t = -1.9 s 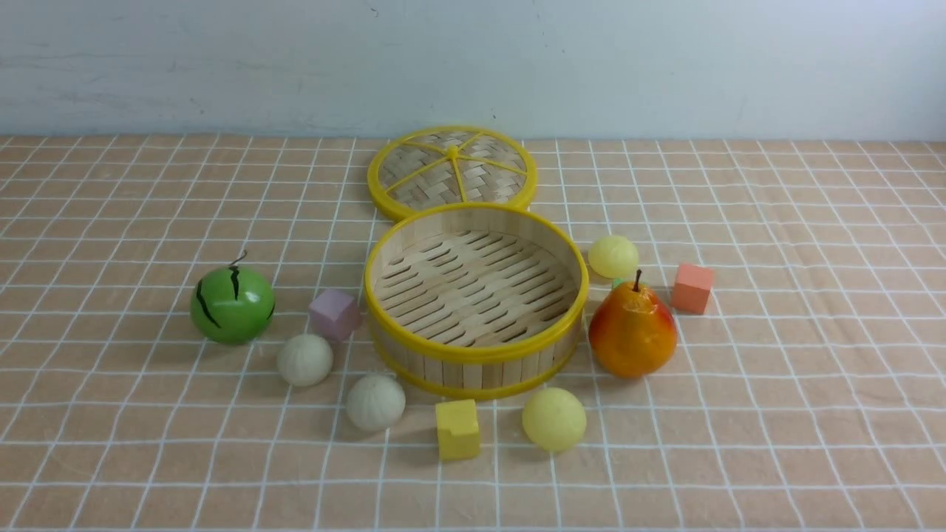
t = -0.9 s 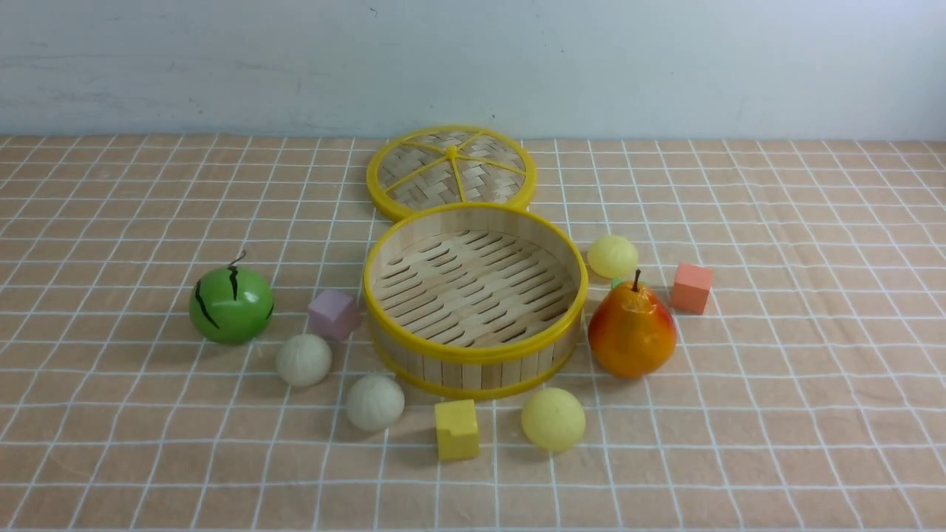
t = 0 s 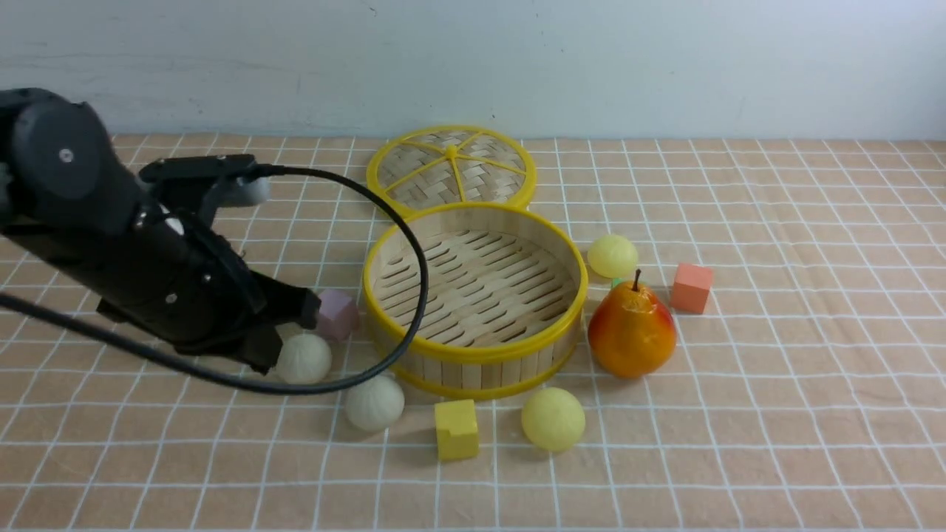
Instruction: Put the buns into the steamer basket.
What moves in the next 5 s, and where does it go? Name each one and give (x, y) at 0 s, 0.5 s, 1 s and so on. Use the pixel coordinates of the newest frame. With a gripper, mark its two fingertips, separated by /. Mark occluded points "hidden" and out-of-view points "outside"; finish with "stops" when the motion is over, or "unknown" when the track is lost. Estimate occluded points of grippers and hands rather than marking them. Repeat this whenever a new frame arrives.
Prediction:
white bun: (305, 359) (305, 359) (318, 344) (372, 282) hidden (423, 312) stops
white bun: (375, 402) (375, 402) (375, 402) (375, 402) (375, 402) (375, 402) (375, 402) (405, 358) (451, 312) (493, 318) (494, 319)
robot's left gripper: (270, 355)/(270, 355) (291, 328)/(322, 336) (312, 348)/(316, 349) (399, 256)/(400, 256) (406, 274)/(445, 288) (328, 382)/(350, 388) (362, 371)/(393, 379) (377, 388)/(391, 391) (464, 269)/(464, 269) (490, 287)/(520, 303) (425, 151)/(427, 151)

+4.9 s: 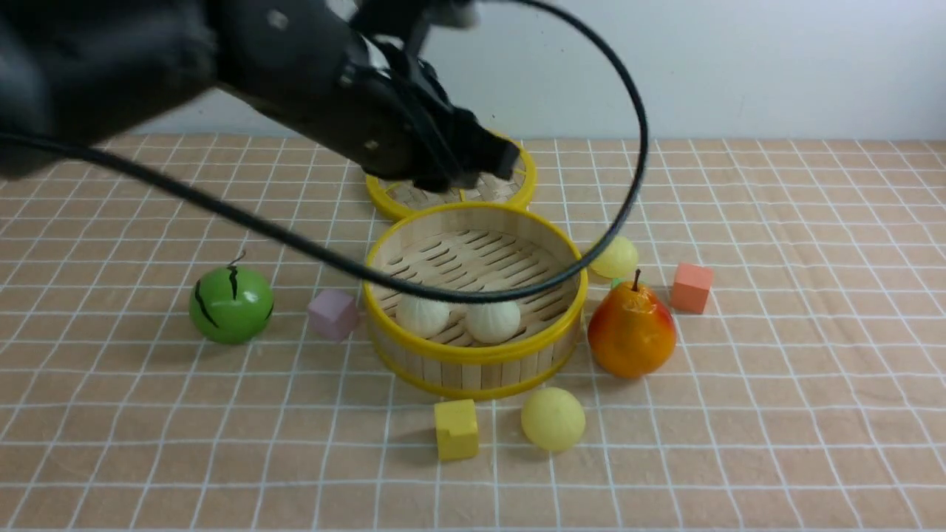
yellow bun: (553, 420) (553, 420) (553, 420) (553, 420) (553, 420) (553, 420) (553, 420) (553, 420) (551, 403) (547, 362) (543, 322)
robot's left gripper: (455, 169)/(479, 176) (164, 330)/(164, 330) (16, 452)/(16, 452) outside outside stops
robot's right gripper: outside outside outside outside outside outside (669, 434)/(674, 432) (539, 409)/(575, 397) (535, 412)/(556, 406) (551, 263)/(554, 262) (541, 284)/(552, 281)

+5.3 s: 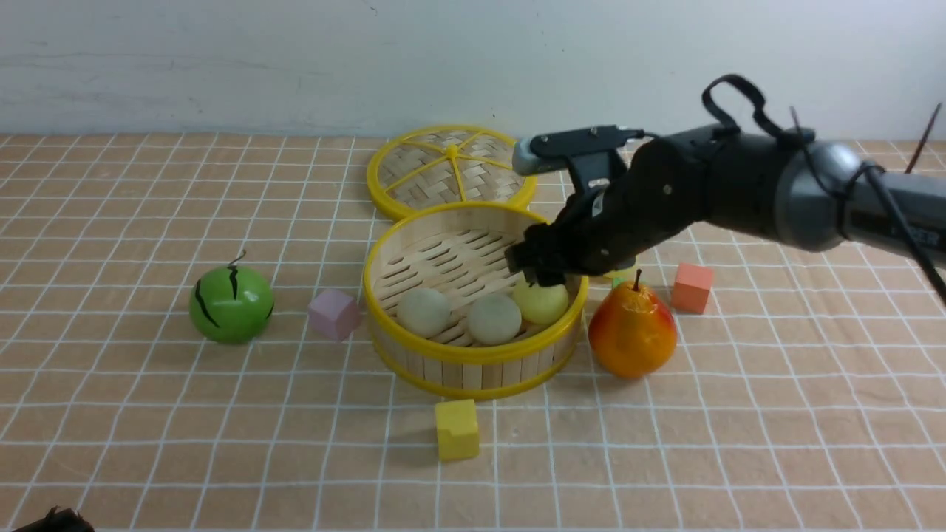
yellow bun: (613, 257) (613, 257) (613, 257) (596, 255) (507, 244) (485, 253) (480, 265) stops
robot's right gripper: (528, 275)/(568, 265) (611, 235)/(645, 233) (602, 242)/(633, 242) (620, 223)/(622, 223) (503, 196)/(506, 196) (462, 234)/(504, 225) (641, 100)/(642, 100) (829, 180)/(830, 180) outside outside outside

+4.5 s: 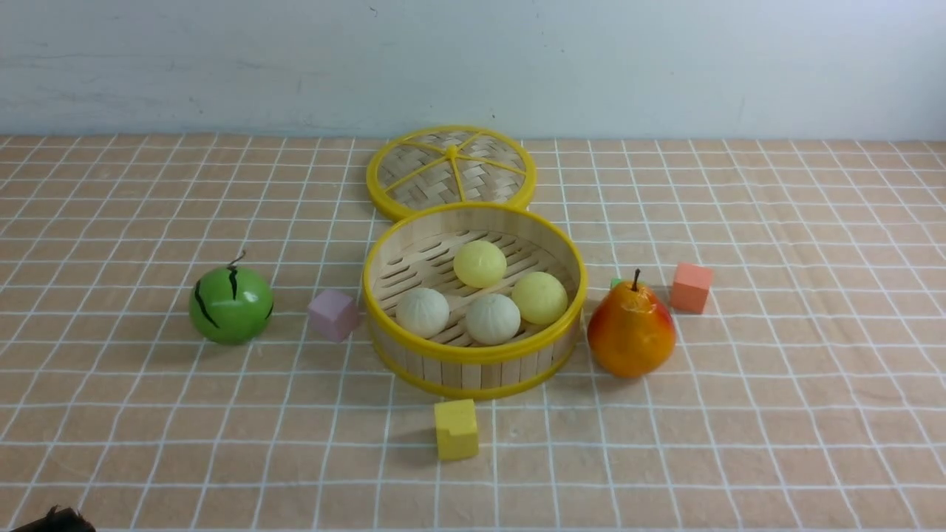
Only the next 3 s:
robot's left gripper: (73, 531)/outside outside outside outside outside stops

